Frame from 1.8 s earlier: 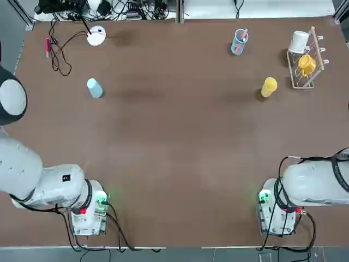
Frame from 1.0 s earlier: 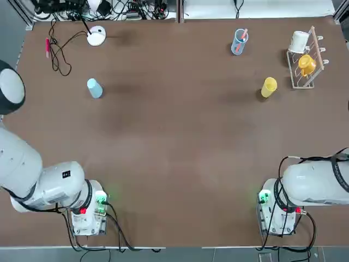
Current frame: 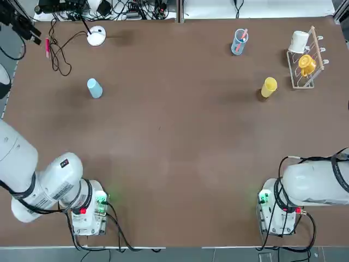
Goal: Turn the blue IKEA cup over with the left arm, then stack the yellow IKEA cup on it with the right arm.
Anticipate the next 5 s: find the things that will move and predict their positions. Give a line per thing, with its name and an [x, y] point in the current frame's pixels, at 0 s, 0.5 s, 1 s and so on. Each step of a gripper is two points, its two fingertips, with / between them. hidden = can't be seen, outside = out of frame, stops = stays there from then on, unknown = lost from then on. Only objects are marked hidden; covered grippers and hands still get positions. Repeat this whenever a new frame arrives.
light blue plastic cup: [95, 88] [95, 88] [95, 88] [95, 88] [95, 88] [96, 87] [96, 86] [97, 86] [97, 83] [97, 73] [96, 62]
left gripper: [41, 34]/[40, 44] [54, 47]/[52, 59] [68, 61]/[64, 74] [79, 71]/[75, 85] [87, 77]/[84, 92] [94, 78]/[91, 94] [98, 78]/[95, 94] [101, 80]/[98, 94] [103, 79]/[100, 91] [103, 69]/[99, 82] [102, 59]/[98, 72]

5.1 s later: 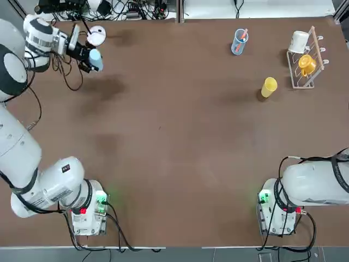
light blue plastic cup: [96, 60] [104, 49] [111, 38] [129, 37] [155, 58] hidden hidden hidden hidden [181, 98] [181, 97]
left gripper: [102, 57]/[98, 70] [108, 45]/[104, 60] [113, 33]/[110, 50] [134, 32]/[124, 47] [160, 52]/[149, 62] [172, 71]/[163, 80] [185, 90]/[176, 97] [191, 100]/[183, 108] [188, 95]/[180, 106] [185, 91]/[178, 105] [185, 89]/[177, 104]
right gripper: outside outside outside outside outside outside outside [282, 14]/[301, 17] [277, 27]/[295, 29] [272, 40]/[289, 41] [272, 61]/[288, 61]

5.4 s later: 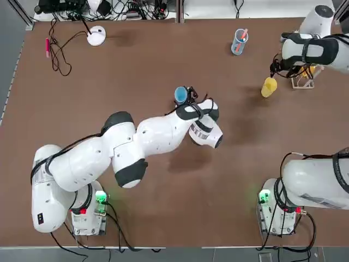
yellow plastic cup: [269, 87] [269, 87] [269, 87] [269, 87] [269, 87] [269, 87] [269, 86] [270, 84] [252, 73] [234, 62] [215, 54]
left gripper: [185, 87]/[176, 103] [186, 74]/[177, 84] [186, 60]/[179, 65] outside outside outside outside outside outside outside outside
right gripper: [272, 77]/[287, 77] [272, 80]/[282, 81] [273, 83]/[276, 84] [271, 84]/[273, 86] [269, 85]/[272, 86] [269, 86]/[272, 87] [271, 85]/[273, 87] [273, 83]/[275, 86] [256, 73]/[258, 75] [239, 62]/[241, 65] [220, 55]/[222, 58]

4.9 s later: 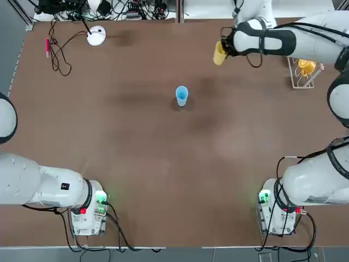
yellow plastic cup: [220, 53] [198, 59] [191, 74] [186, 81] [185, 82] [184, 84] [182, 87] [182, 91] stops
right gripper: [225, 54]/[227, 57] [203, 61]/[205, 64] [195, 75]/[197, 78] [190, 82]/[192, 86] [189, 83]/[191, 86] [188, 84]/[190, 88] [186, 86]/[189, 89] [185, 88]/[190, 91] [183, 85]/[193, 91] [187, 75]/[201, 83] [201, 65]/[216, 69]

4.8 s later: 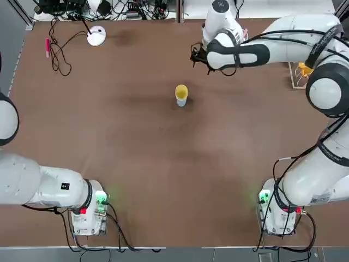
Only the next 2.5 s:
right gripper: [194, 67]/[208, 75] [216, 58]/[232, 59] [253, 39]/[270, 38] [281, 23]/[301, 22] outside outside

